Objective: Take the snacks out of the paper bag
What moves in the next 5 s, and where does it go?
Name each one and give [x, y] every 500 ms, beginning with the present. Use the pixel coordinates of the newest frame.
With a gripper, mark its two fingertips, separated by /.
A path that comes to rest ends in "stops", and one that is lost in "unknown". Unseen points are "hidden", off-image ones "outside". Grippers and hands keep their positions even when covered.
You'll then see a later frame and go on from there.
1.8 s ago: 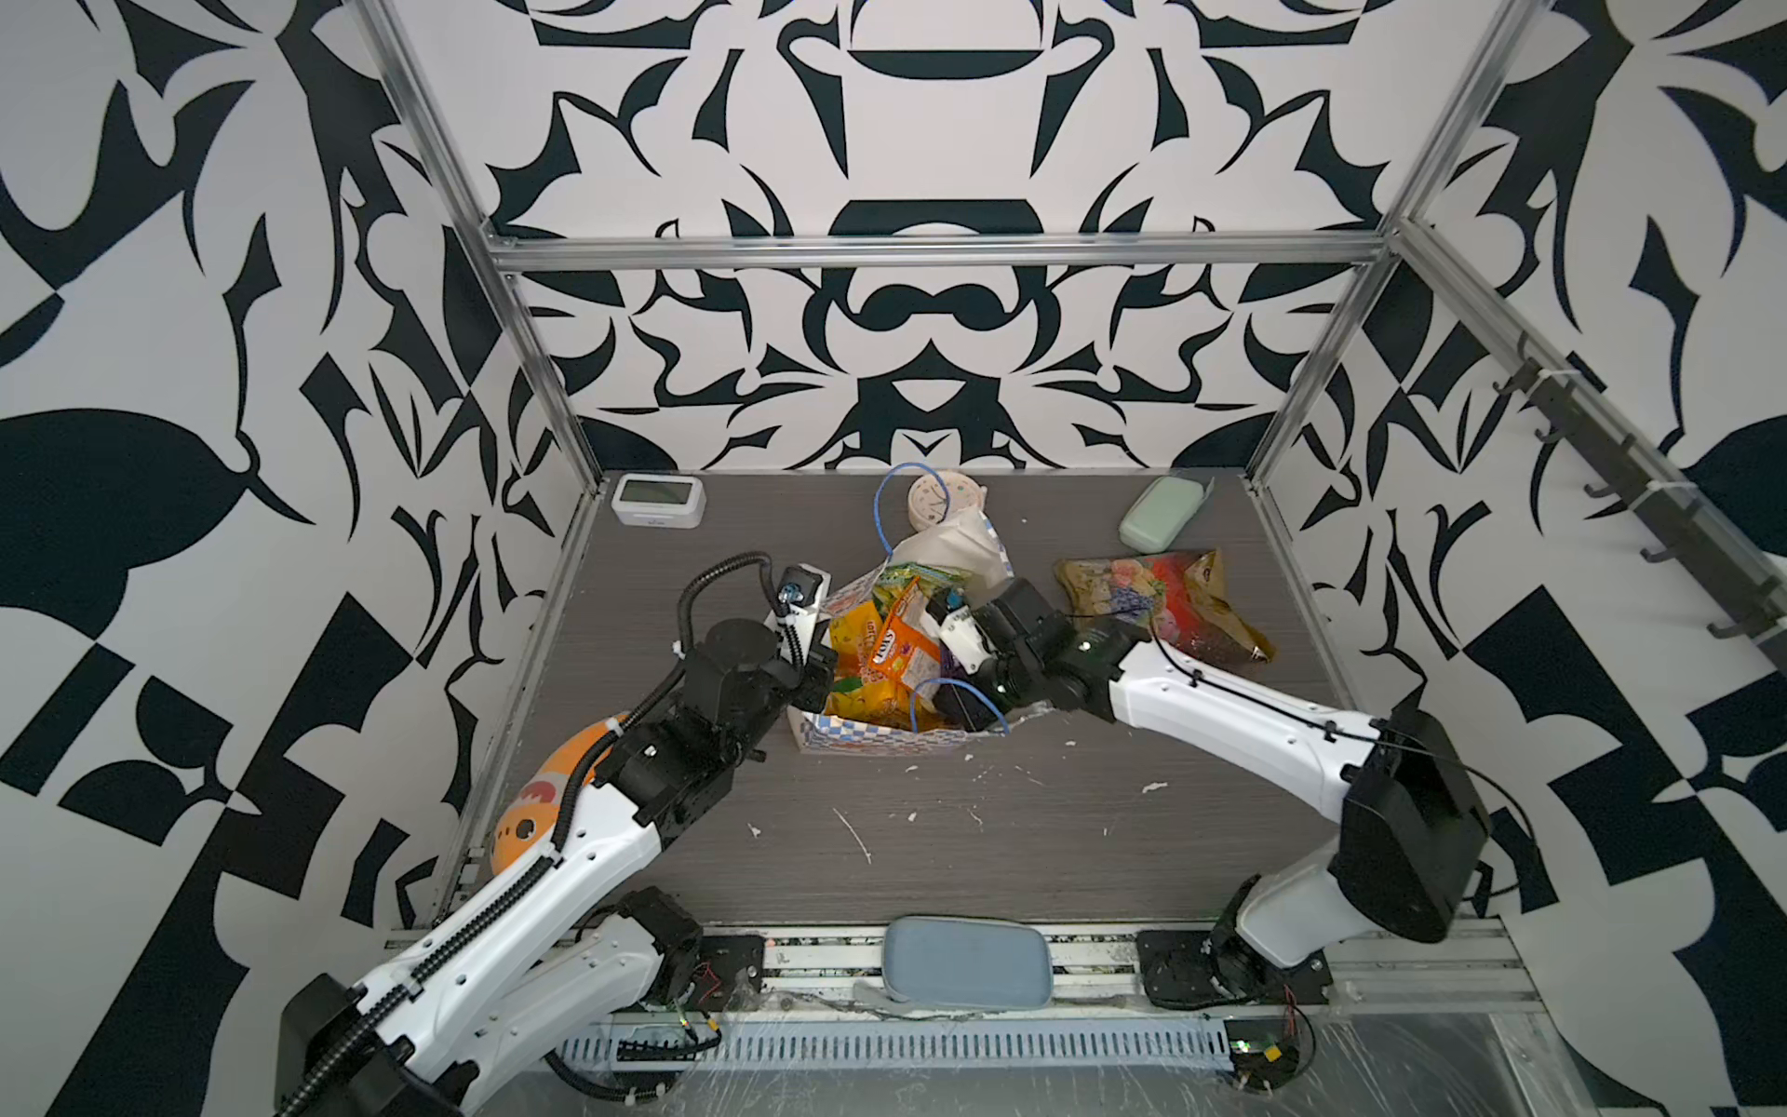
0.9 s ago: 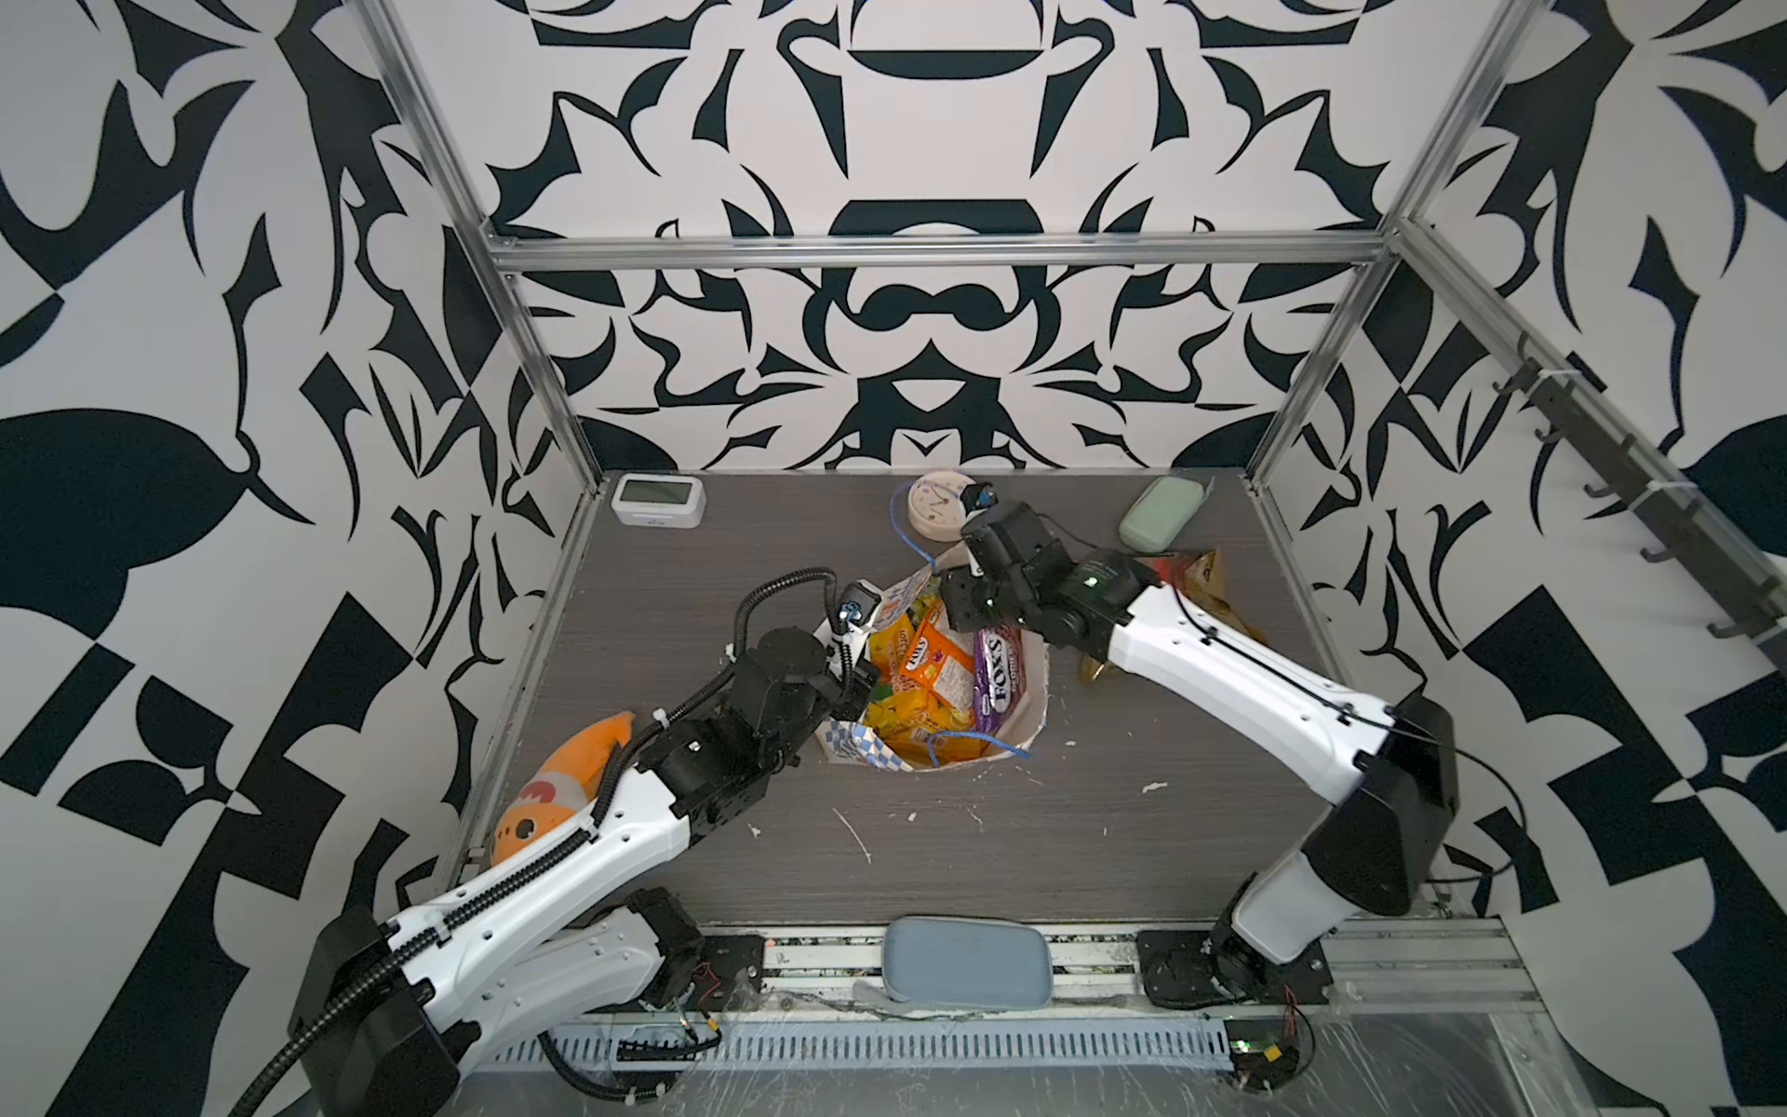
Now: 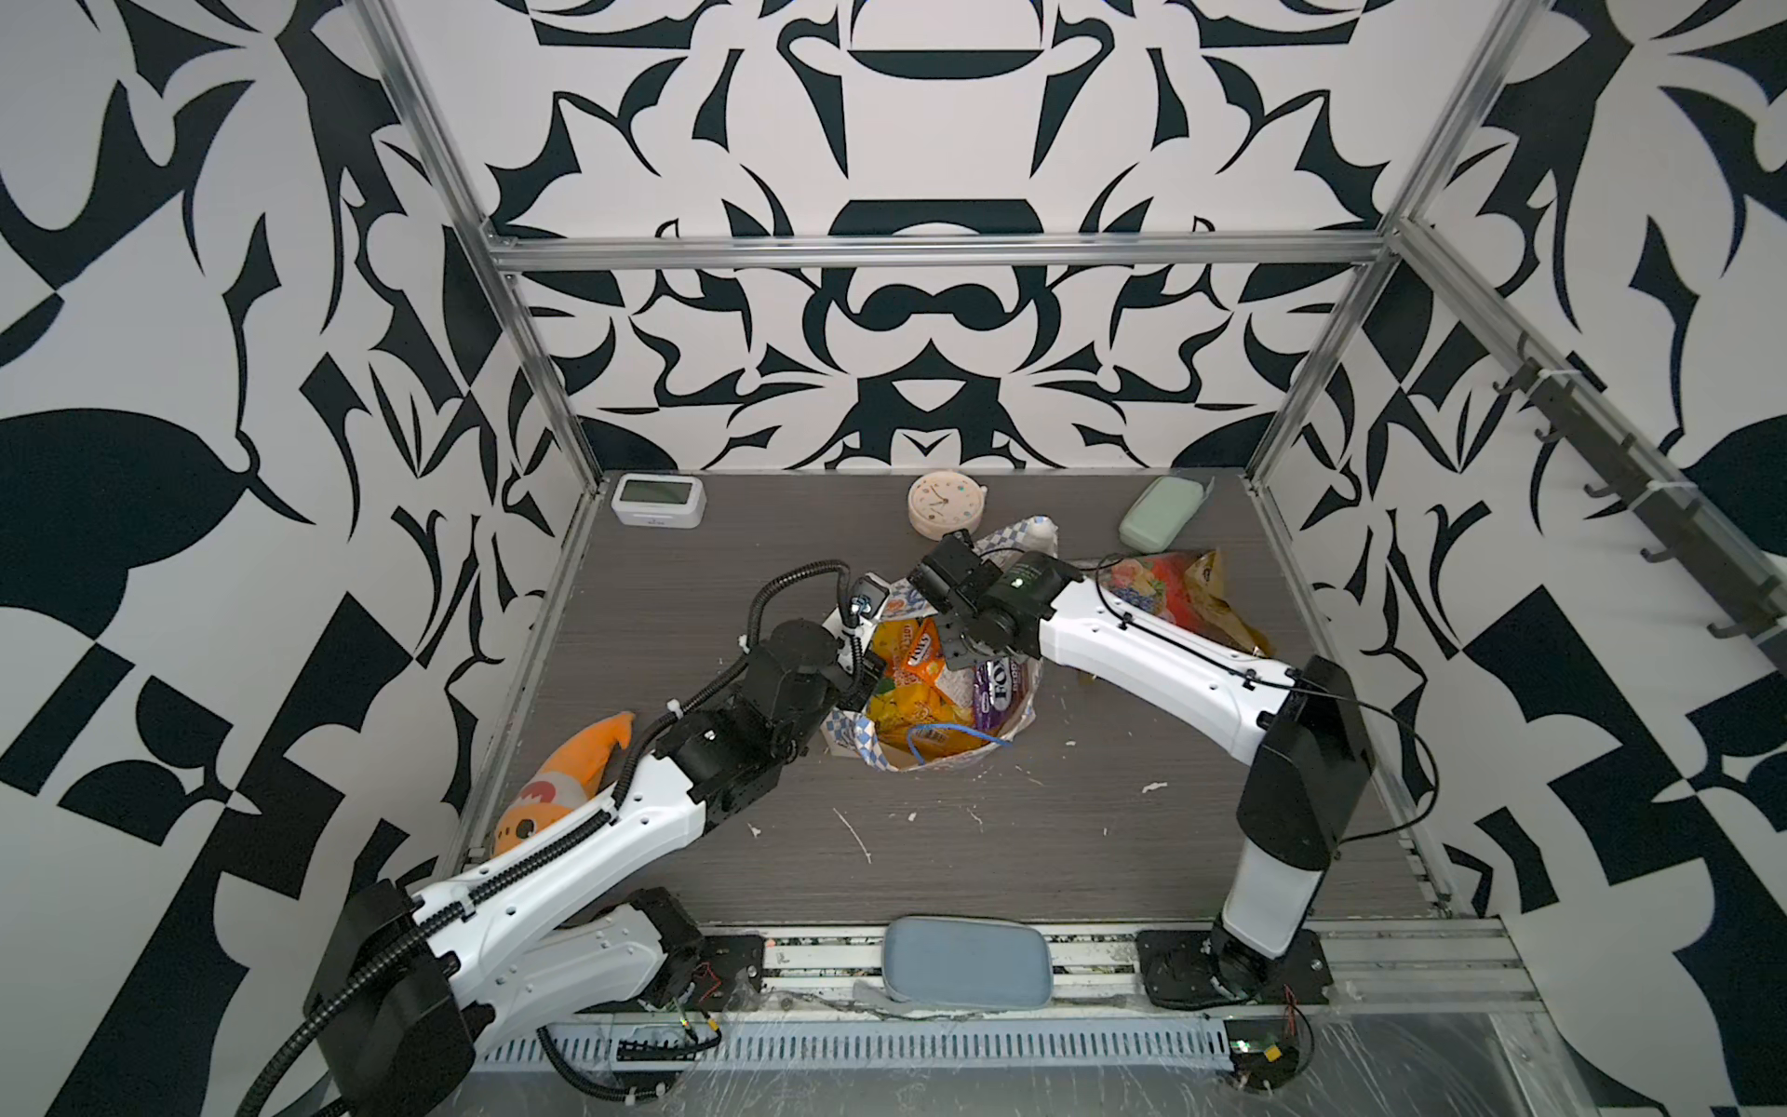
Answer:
paper bag with blue handles: [938, 648] [923, 638] [880, 586] [891, 585] [905, 590] stops
purple candy packet: [991, 687] [959, 662] [910, 591] [911, 571] [912, 564] [915, 574] [919, 592] [911, 606] [922, 614] [934, 622] [933, 625]
orange Fox's candy packet: [924, 665] [909, 650] [863, 589] [870, 584] [892, 603] [897, 609] [893, 609] [894, 608] [898, 601] stops
yellow-orange snack bag: [913, 698] [893, 656] [854, 600] [864, 600] [882, 613] stops
green snack packet: hidden hidden [874, 545] [886, 547] [906, 560] stops
robot's left gripper: [869, 621]/[870, 621] [842, 585]/[843, 586] [789, 516]/[791, 517] [803, 544]/[804, 544] [810, 546]/[812, 547] [803, 543]/[805, 544] stops
robot's right gripper: [963, 640]/[992, 632] [953, 623]/[954, 622] [897, 532]/[898, 532] [900, 516]/[901, 516] [902, 505]/[902, 505] [901, 507]/[902, 507] [907, 529]/[908, 529] [882, 548]/[883, 548] [903, 533]/[904, 532] [924, 466]/[930, 464] [941, 583]/[986, 570]

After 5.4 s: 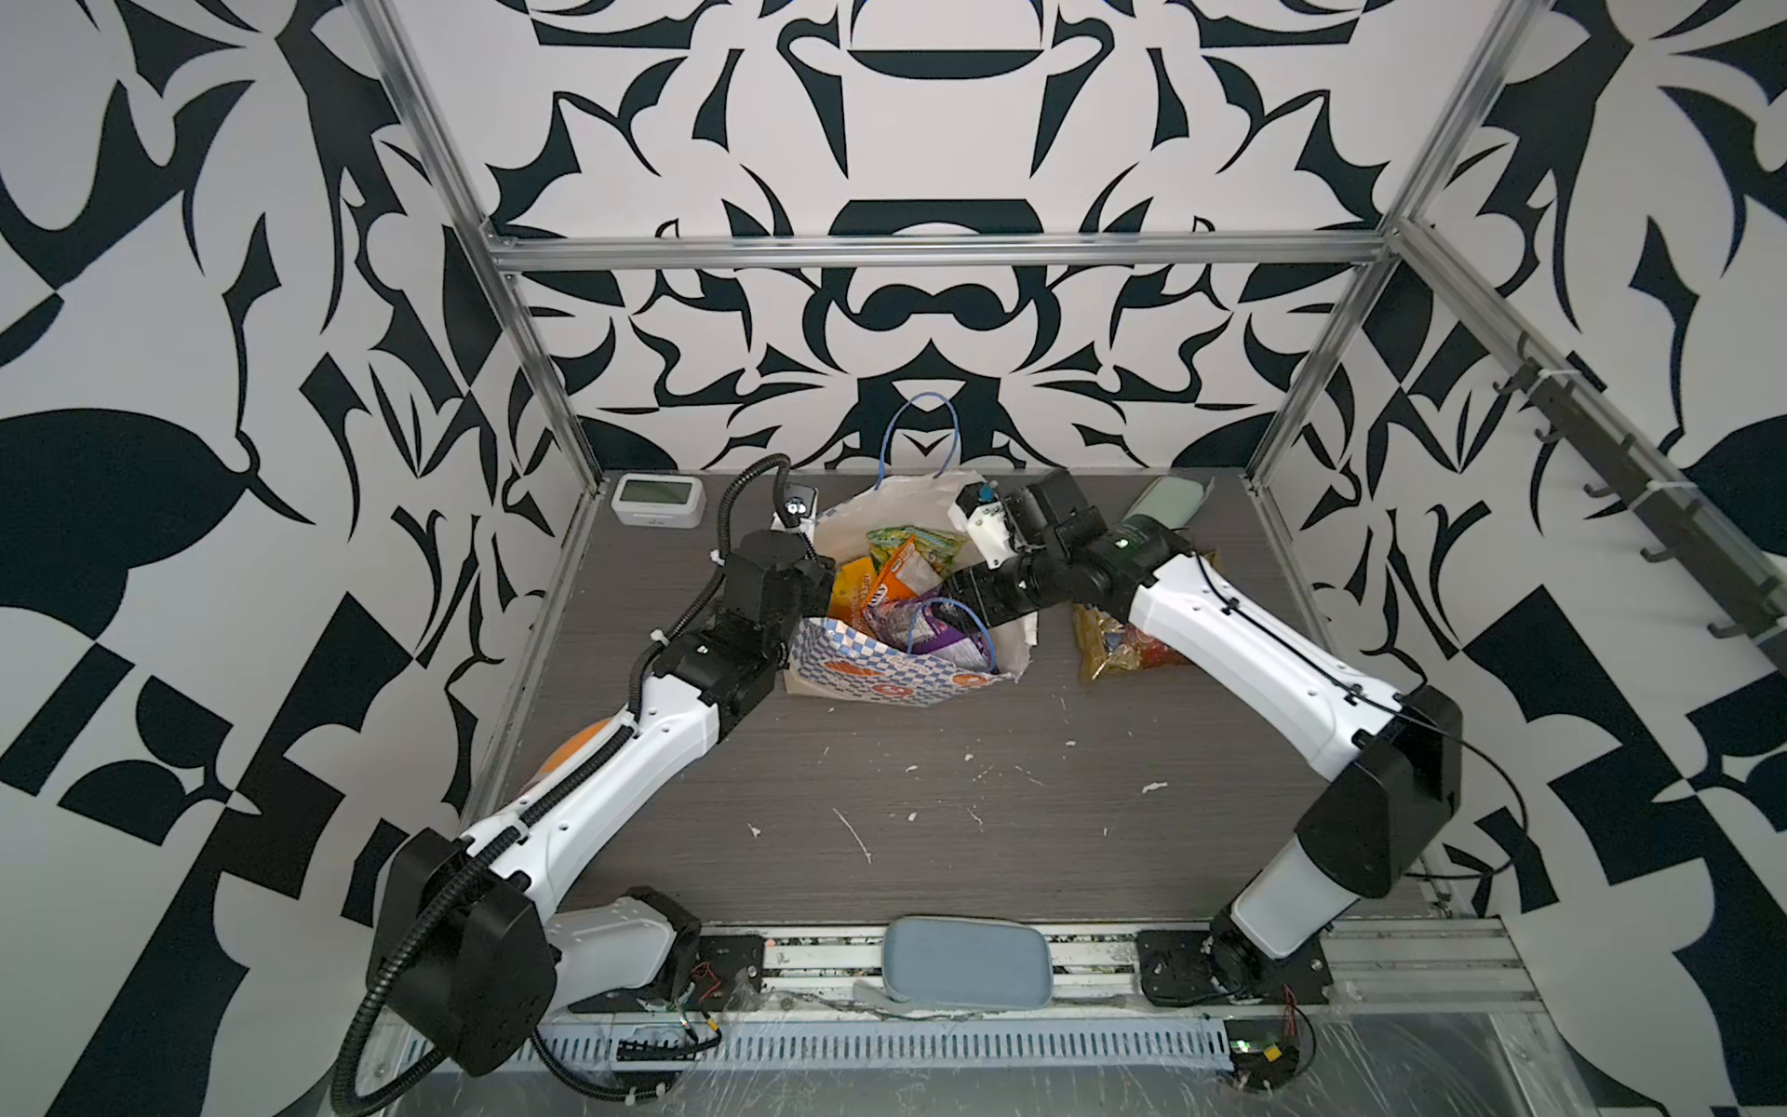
purple candy packet: [930, 628] [935, 633] [917, 629] [903, 587] [938, 547] [996, 514] [1093, 541] [1153, 611] [1111, 644] [1103, 624] [1165, 677]
robot's right gripper: [932, 612]/[975, 597] [909, 641]/[938, 630] [909, 627]/[911, 627] [903, 584]/[904, 584] [932, 550]/[934, 550] [986, 510]/[987, 510] [1120, 511]/[1121, 511] [1149, 648]/[1151, 649] [1118, 674]/[1120, 674] [1092, 601]/[1093, 601] [1174, 673]/[1176, 673]

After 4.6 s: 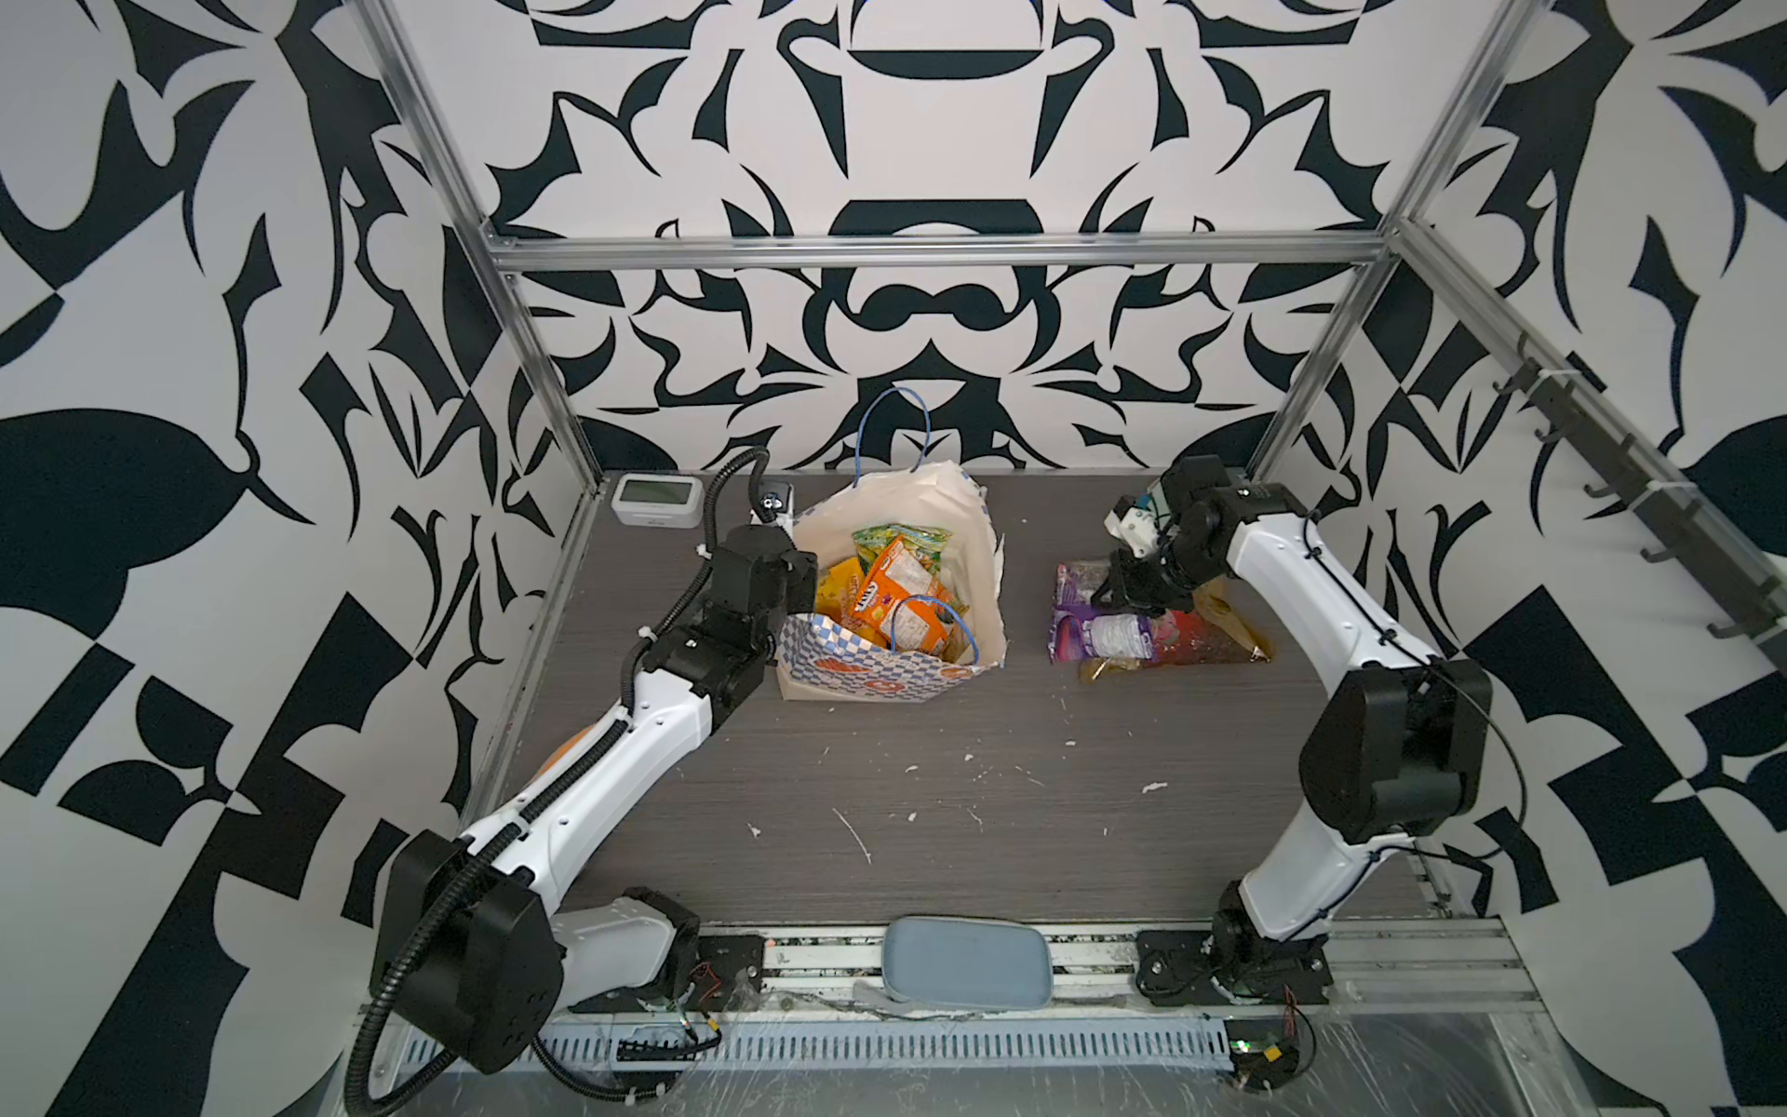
purple candy packet: [1103, 617] [1181, 693] [1215, 693] [1237, 693] stops
robot's right gripper: [1098, 612]/[1100, 612] [1177, 683]/[1179, 683] [1215, 679]/[1217, 679] [1219, 672]/[1251, 671] [1264, 640]/[1304, 637] [1244, 578]/[1271, 587] [1239, 584]/[1248, 589] [1232, 615]/[1235, 616] [1226, 599]/[1232, 602] [1072, 502]/[1085, 502] [890, 580]/[903, 573]

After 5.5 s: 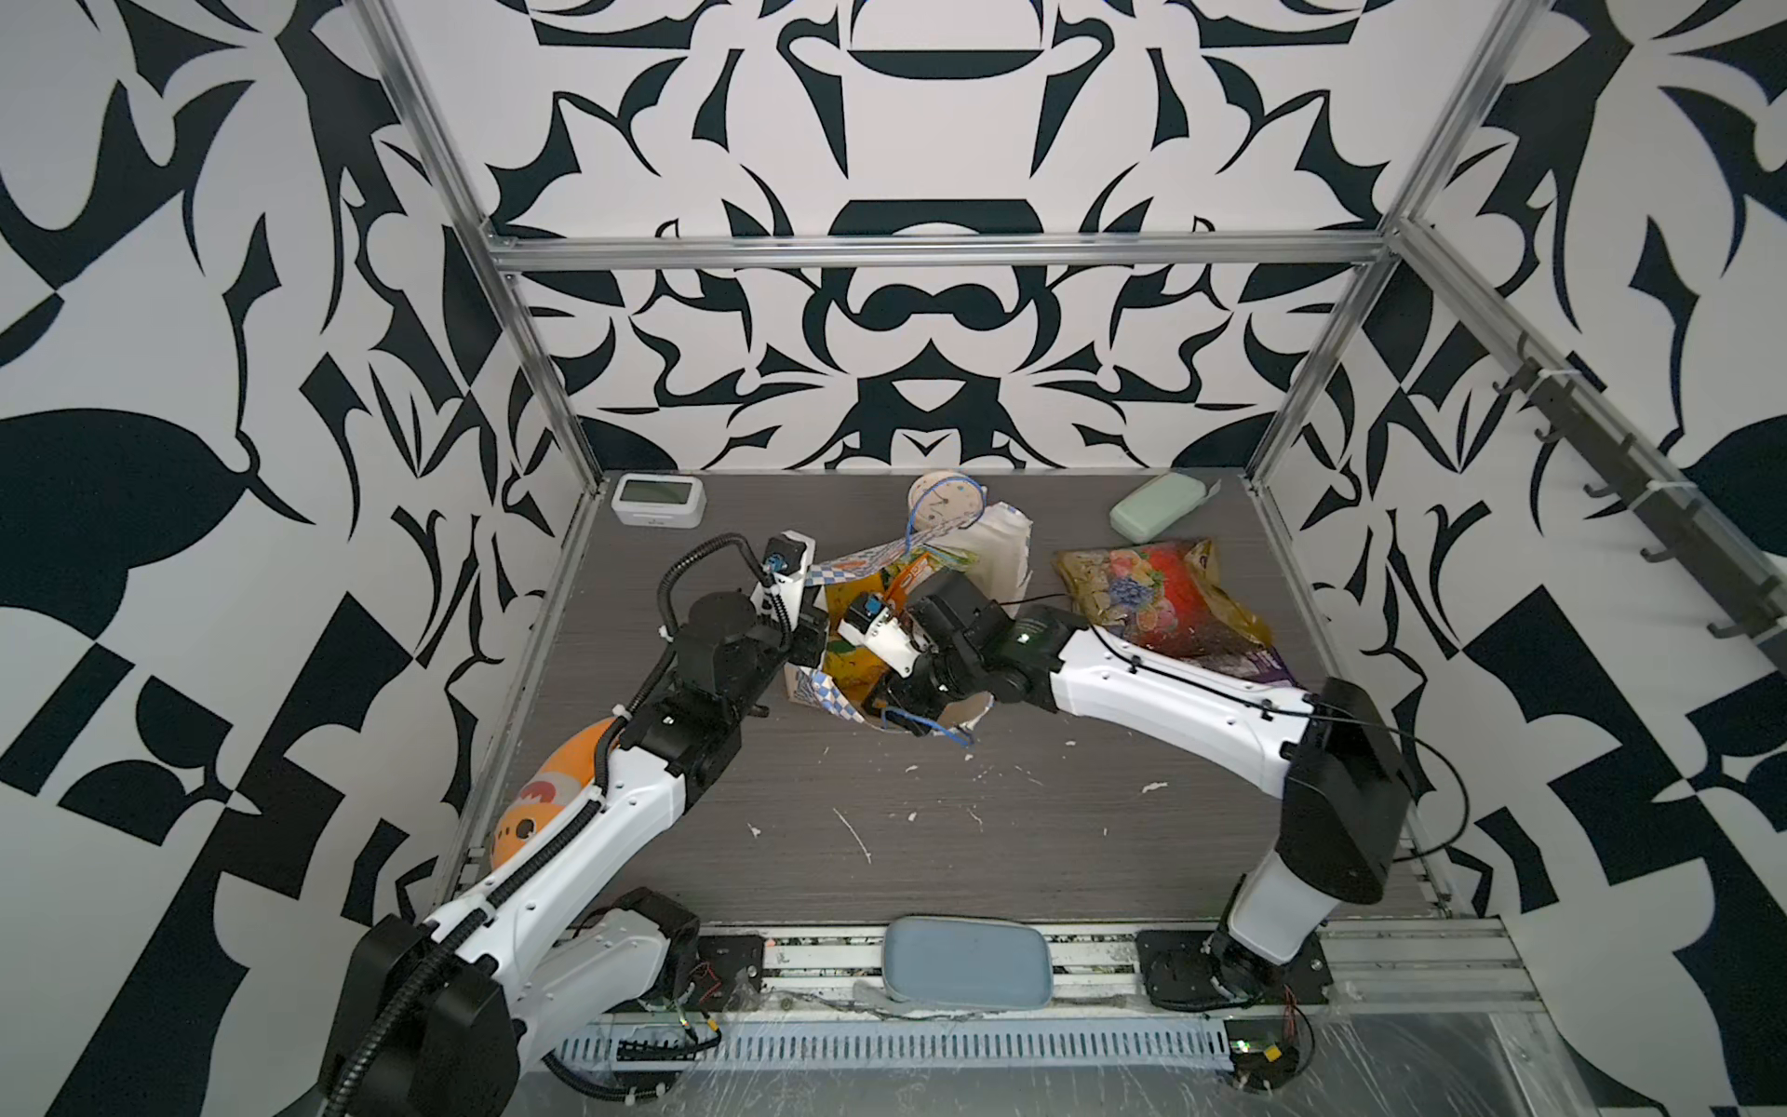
orange Fox's candy packet: [907, 623] [919, 666] [919, 670] [913, 670] [913, 670] [927, 659] stops
green snack packet: [930, 586] [909, 616] [905, 623] hidden hidden hidden [920, 596] [916, 589] [916, 586] hidden hidden
robot's right gripper: [866, 708]/[877, 695] [886, 629]/[924, 605] [874, 601]/[924, 587] [868, 613]/[927, 606] [898, 604]/[902, 604] [920, 593]/[921, 592] [921, 564]/[922, 564] [914, 551]/[915, 551] [876, 626]/[915, 598] [863, 650]/[913, 611] [888, 623]/[894, 619]

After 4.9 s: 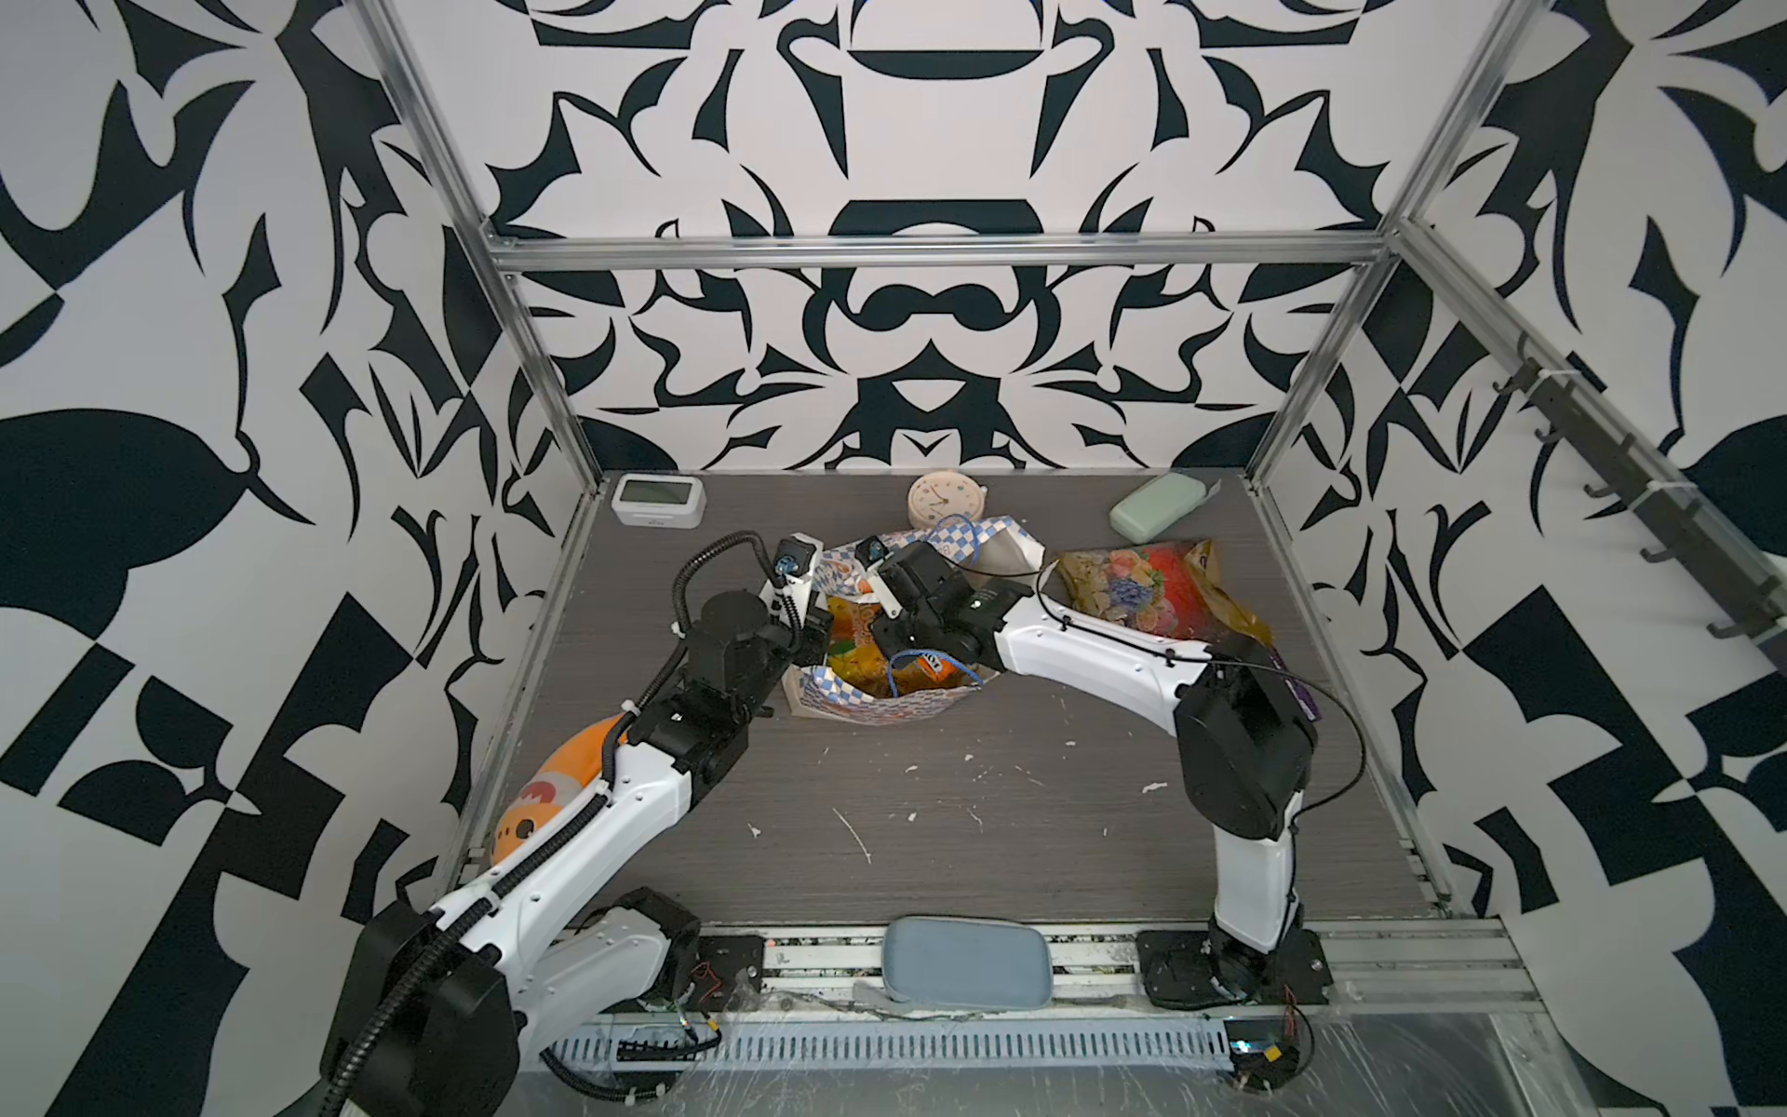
orange Fox's candy packet: [924, 651] [931, 632] [944, 602] [955, 570] [1062, 545] [1097, 644] [1091, 700] [1089, 701] [1082, 708] [1097, 709] [1115, 707]
robot's right gripper: [886, 625]/[894, 620] [899, 605]/[900, 604] [921, 567]/[922, 566] [928, 534]/[929, 533] [1051, 477]/[1052, 477] [1079, 617]/[1081, 617] [1084, 657]/[1085, 657] [1083, 655]/[1084, 655] [1092, 665]/[1102, 669] [1113, 666]/[1114, 666] [1143, 666]/[1144, 667]

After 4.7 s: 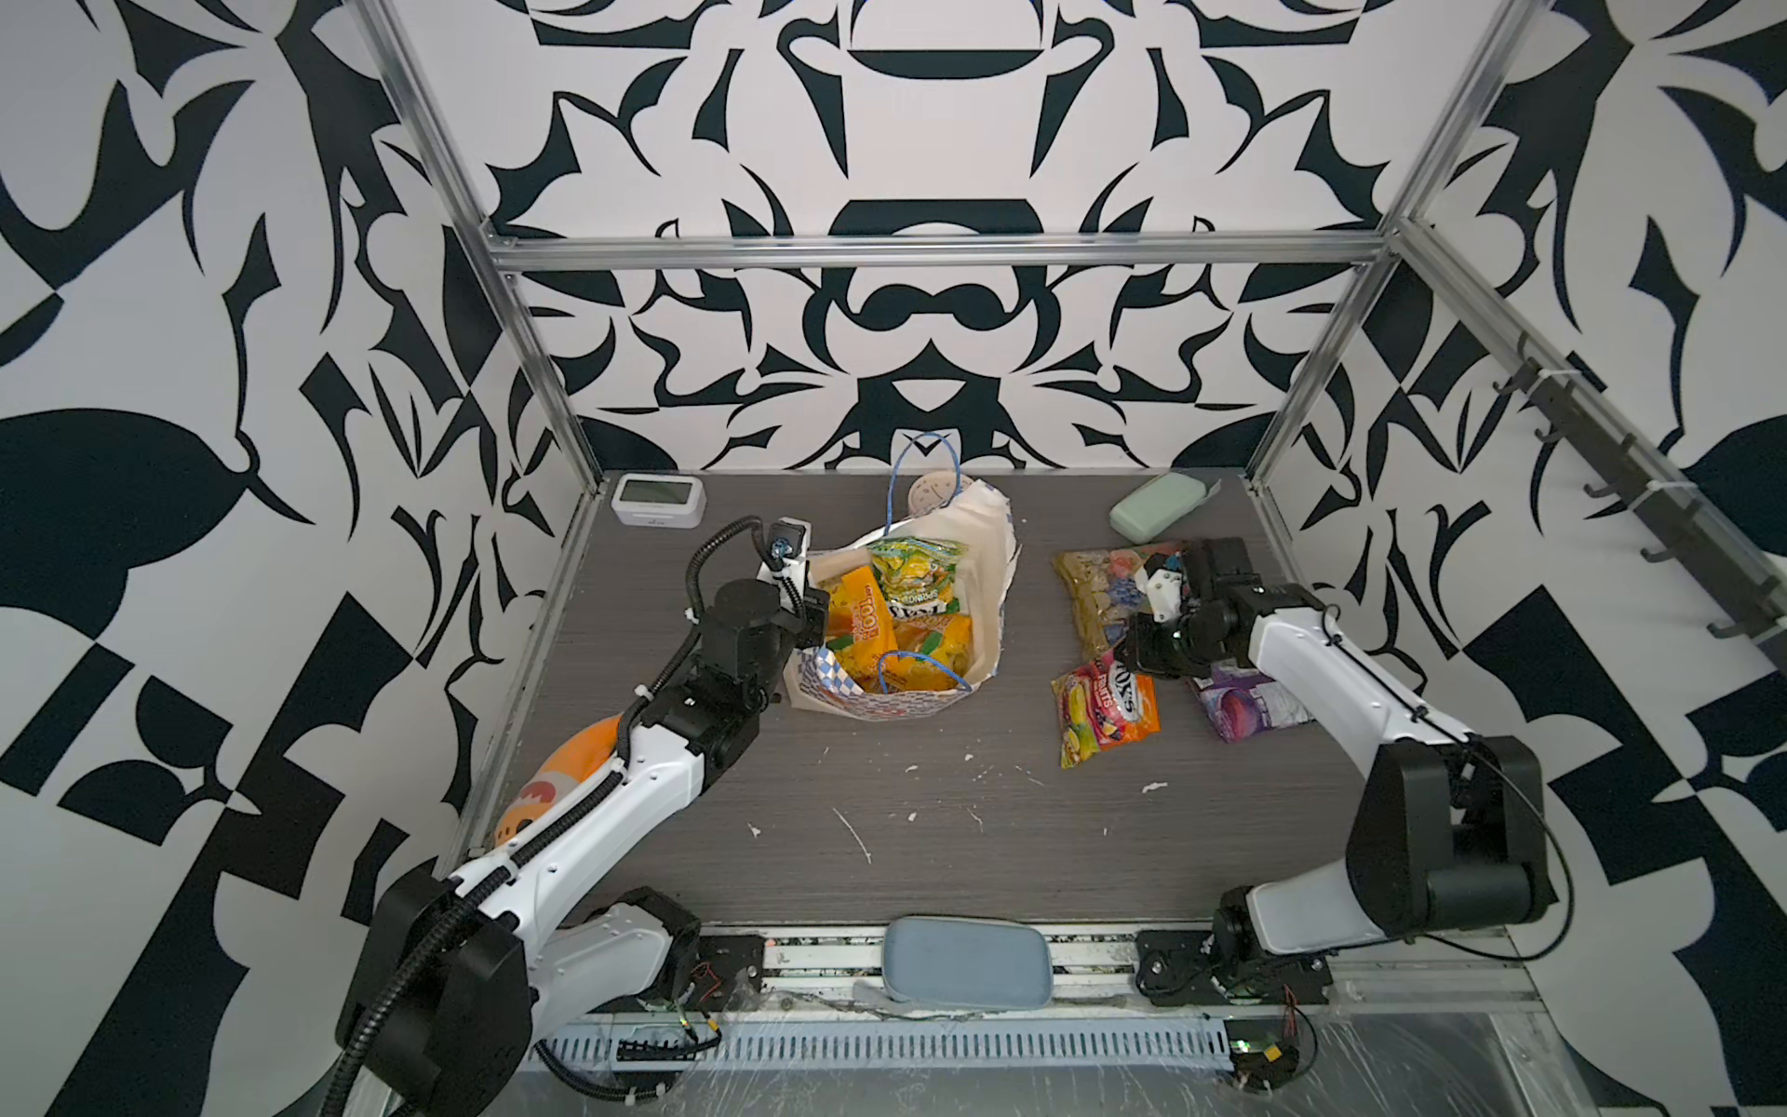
paper bag with blue handles: [902, 603] [899, 603] [899, 603] [899, 603] [899, 603] [899, 603] [899, 603] [901, 607] [912, 618] [929, 634] [927, 631]
yellow-orange snack bag: [891, 634] [891, 634] [891, 634] [891, 634] [891, 634] [891, 634] [891, 634] [891, 637] [893, 650] [898, 667] [899, 670]
green snack packet: [919, 578] [916, 575] [916, 575] [916, 575] [916, 575] [916, 575] [916, 575] [918, 579] [924, 599] [933, 630] [934, 624]
robot's left gripper: [803, 564]/[804, 564] [805, 563]/[807, 563] [805, 563]/[806, 563] [804, 563]/[805, 563] [804, 563]/[805, 563] [804, 563]/[805, 563] [804, 563]/[805, 563] [808, 564]/[809, 565] [817, 580]/[818, 580] [833, 592]/[834, 592] [853, 612]/[853, 613]
robot's right gripper: [1121, 661]/[1122, 662] [1144, 665]/[1145, 665] [1150, 649]/[1156, 649] [1163, 649]/[1181, 650] [1086, 655]/[1087, 654] [1066, 715]/[1068, 714] [1086, 713]/[1087, 713] [1055, 575]/[1056, 575] [918, 637]/[919, 637] [956, 698]/[957, 697] [925, 654]/[949, 646]

